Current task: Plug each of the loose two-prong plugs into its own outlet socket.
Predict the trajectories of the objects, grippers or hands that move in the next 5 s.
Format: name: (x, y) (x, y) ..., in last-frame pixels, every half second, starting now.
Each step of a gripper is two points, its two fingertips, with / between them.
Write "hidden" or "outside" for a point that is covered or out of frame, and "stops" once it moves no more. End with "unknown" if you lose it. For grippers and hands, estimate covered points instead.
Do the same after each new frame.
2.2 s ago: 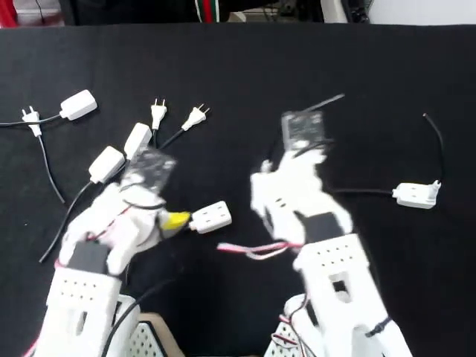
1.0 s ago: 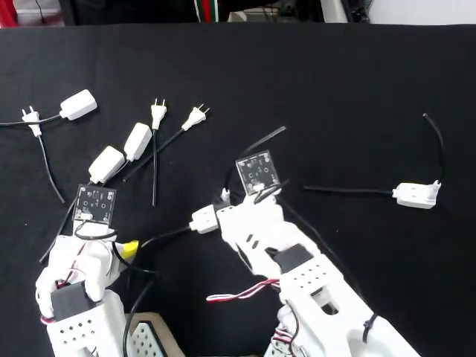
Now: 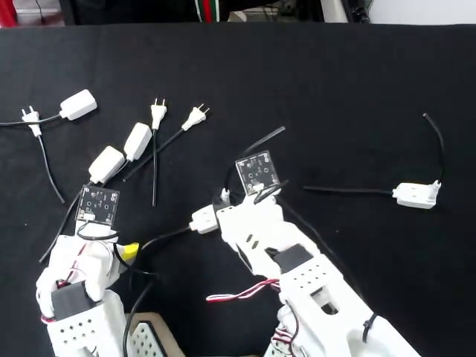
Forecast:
white outlet socket with black cord: (210, 217) (210, 218) (209, 220) (207, 224) (205, 227) (203, 230) stops
white two-prong plug with black cord: (225, 199) (224, 198) (221, 199) (217, 203) (214, 206) (210, 209) (207, 213) (207, 210) (196, 190) (194, 186) (193, 186)
right gripper: (218, 203)/(228, 198) (216, 203)/(227, 198) (212, 204)/(224, 199) (209, 207)/(220, 202) (205, 211)/(217, 205) (202, 214)/(214, 208) (200, 219)/(213, 212) (206, 221)/(221, 207) (215, 202)/(231, 189) (201, 183)/(218, 170) (188, 184)/(203, 172)

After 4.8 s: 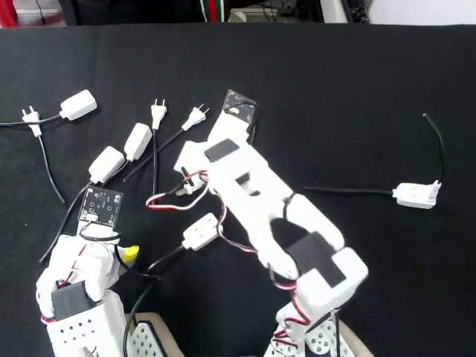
white two-prong plug with black cord: (194, 186) (190, 185) (218, 208) (245, 231) (273, 254) (270, 257) (271, 255) (271, 252) (271, 250) (272, 251) (268, 249)
right gripper: (191, 181)/(208, 168) (184, 187)/(196, 177) (211, 206)/(222, 198) (238, 224)/(248, 218) (265, 242)/(274, 239) (262, 250)/(272, 246) (262, 248)/(273, 244) (263, 246)/(274, 242) stops

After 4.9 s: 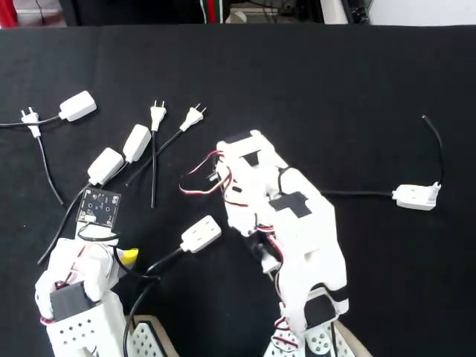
white two-prong plug with black cord: (269, 262) (265, 200) (254, 162) (235, 153) (215, 148) (198, 162) (191, 172) (183, 177) (181, 177) (179, 177) (186, 172)
left gripper: (132, 246)/(138, 249) (132, 246)/(138, 249) (140, 230)/(155, 236) (159, 196)/(191, 208) (175, 166)/(219, 185) (179, 156)/(215, 180) (180, 155)/(207, 172) (181, 156)/(203, 168) (181, 158)/(199, 165) (180, 158)/(195, 164) (172, 158)/(180, 160)
right gripper: (260, 257)/(272, 252) (259, 196)/(271, 192) (250, 162)/(261, 157) (230, 157)/(241, 151) (211, 156)/(220, 148) (194, 165)/(203, 157) (190, 175)/(196, 166) (182, 181)/(188, 173) (180, 183)/(187, 174) (178, 182)/(185, 174) (188, 182)/(195, 171)

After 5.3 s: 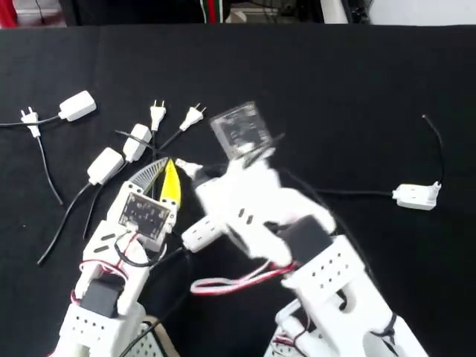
white outlet socket with black cord: (201, 234) (201, 234) (201, 234) (201, 234) (201, 234) (201, 234) (201, 234) (201, 234) (200, 240) (200, 245) (200, 245)
white two-prong plug with black cord: (190, 170) (190, 170) hidden hidden hidden hidden hidden (268, 250) (275, 263) (279, 275) hidden
left gripper: (167, 158)/(171, 158) (77, 193)/(82, 193) (71, 205)/(77, 205) (78, 208)/(83, 208) (80, 208)/(85, 208) (81, 209)/(86, 209) (86, 210)/(91, 210) stops
right gripper: (193, 181)/(202, 170) (198, 182)/(210, 168) (179, 177)/(193, 163) (181, 176)/(190, 165) (187, 173)/(196, 164) (249, 216)/(257, 208) (248, 240)/(256, 233) (255, 248)/(263, 241) (266, 260)/(273, 252) (269, 271)/(277, 263) (261, 232)/(269, 224)

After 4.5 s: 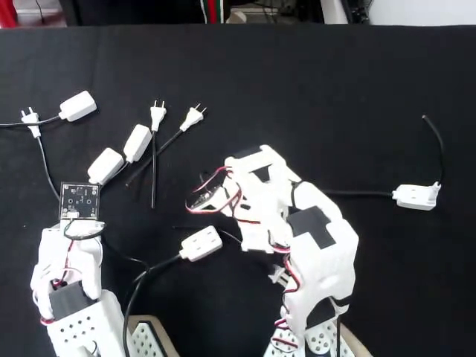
white outlet socket with black cord: (200, 245) (200, 245) (200, 245) (200, 245) (200, 245) (200, 245) (200, 245) (200, 246) (197, 251) (192, 259) hidden
white two-prong plug with black cord: (279, 275) hidden hidden hidden (207, 219) (209, 220) (211, 224) (212, 228) (210, 236) (204, 249) hidden
right gripper: (269, 271)/(277, 263) (261, 232)/(269, 224) (254, 193)/(262, 185) (232, 206)/(241, 199) (210, 219)/(220, 214) (202, 225)/(213, 220) (205, 229)/(216, 223) (206, 234)/(217, 227) (204, 242)/(215, 235) (198, 255)/(208, 247) (259, 251)/(269, 245)

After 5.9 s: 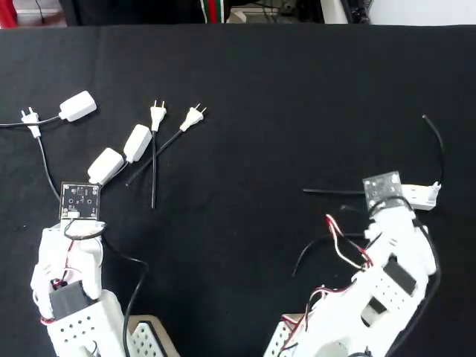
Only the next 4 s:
left gripper: (86, 210)/(91, 210) (91, 208)/(96, 208) (91, 208)/(96, 208) (91, 205)/(97, 205) (94, 170)/(111, 174) (98, 142)/(123, 143) (121, 132)/(149, 134) (128, 135)/(155, 138) (129, 141)/(153, 145)
right gripper: (399, 236)/(411, 237) (398, 234)/(422, 240) (389, 236)/(413, 238) (330, 204)/(350, 198) (286, 181)/(301, 175) (277, 181)/(291, 175) stops

